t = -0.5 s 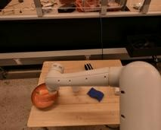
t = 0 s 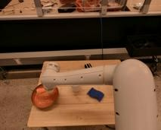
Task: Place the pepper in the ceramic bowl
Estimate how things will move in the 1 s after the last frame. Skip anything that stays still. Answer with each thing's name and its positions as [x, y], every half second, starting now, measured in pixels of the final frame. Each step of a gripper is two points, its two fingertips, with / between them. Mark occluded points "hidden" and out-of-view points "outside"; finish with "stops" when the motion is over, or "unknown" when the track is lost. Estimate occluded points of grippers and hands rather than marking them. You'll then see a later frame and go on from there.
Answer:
robot's right gripper: [47, 91]/[47, 90] [48, 95]/[46, 85] [48, 95]/[46, 84]

